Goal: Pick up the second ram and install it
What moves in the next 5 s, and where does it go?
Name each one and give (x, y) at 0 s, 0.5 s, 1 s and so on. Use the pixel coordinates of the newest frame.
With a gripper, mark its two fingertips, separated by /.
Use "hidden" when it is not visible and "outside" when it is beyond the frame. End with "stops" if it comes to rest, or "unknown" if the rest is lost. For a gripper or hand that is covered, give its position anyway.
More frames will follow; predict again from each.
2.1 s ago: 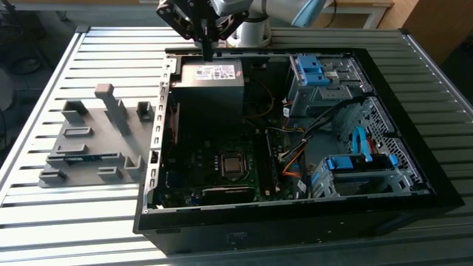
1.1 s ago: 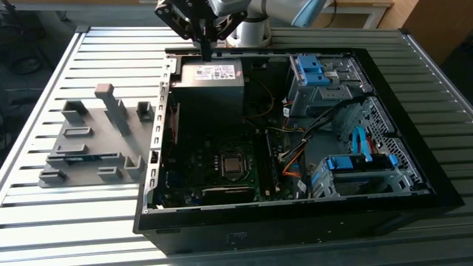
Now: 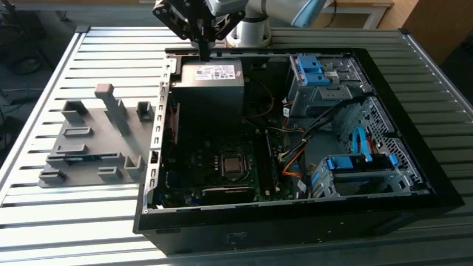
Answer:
gripper: (206, 60)/(205, 60) (205, 60)/(204, 60) (203, 60)/(203, 60) (202, 60)/(201, 60) (200, 60)/(200, 60) (198, 60)/(197, 60) (196, 60)/(195, 60) (193, 60)/(193, 60) (192, 60)/(191, 60) stops

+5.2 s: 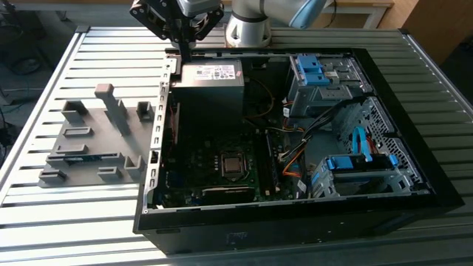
gripper: (188, 60)/(188, 60) (186, 60)/(186, 60) (185, 60)/(185, 60) (184, 60)/(184, 60) (183, 60)/(183, 60) (182, 60)/(181, 60) (180, 60)/(180, 60) (179, 60)/(179, 60) (178, 60)/(178, 60) stops

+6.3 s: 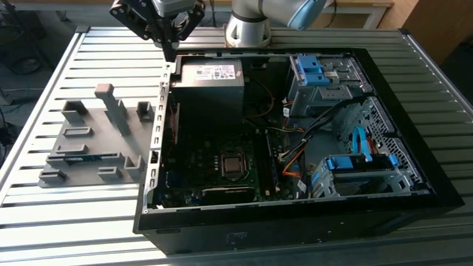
gripper: (172, 60)/(172, 60) (171, 60)/(171, 60) (170, 60)/(169, 60) (168, 60)/(168, 60) (167, 60)/(166, 60) (165, 60)/(165, 60) (164, 60)/(163, 60) (162, 60)/(162, 60) (160, 60)/(160, 60) (158, 61)/(157, 61) (156, 61)/(155, 61)

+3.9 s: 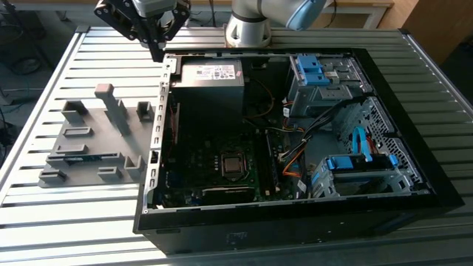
gripper: (160, 60)/(160, 60) (158, 61)/(158, 61) (156, 61)/(156, 61) (154, 61)/(154, 61) (153, 61)/(152, 61) (151, 61)/(151, 61) (149, 61)/(149, 61) (147, 61)/(147, 61) (144, 61)/(144, 61) (142, 61)/(142, 61) (140, 61)/(139, 61)

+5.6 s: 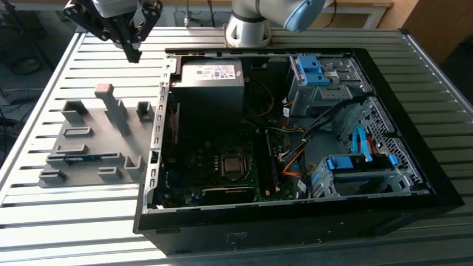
gripper: (137, 61)/(136, 61) (134, 61)/(134, 61) (129, 61)/(129, 61) (123, 61)/(122, 61) (114, 61)/(113, 61) (104, 62)/(103, 62) (97, 62)/(96, 62) (91, 63)/(90, 63) (84, 65)/(84, 65) (76, 67)/(76, 67) (69, 71)/(68, 71)

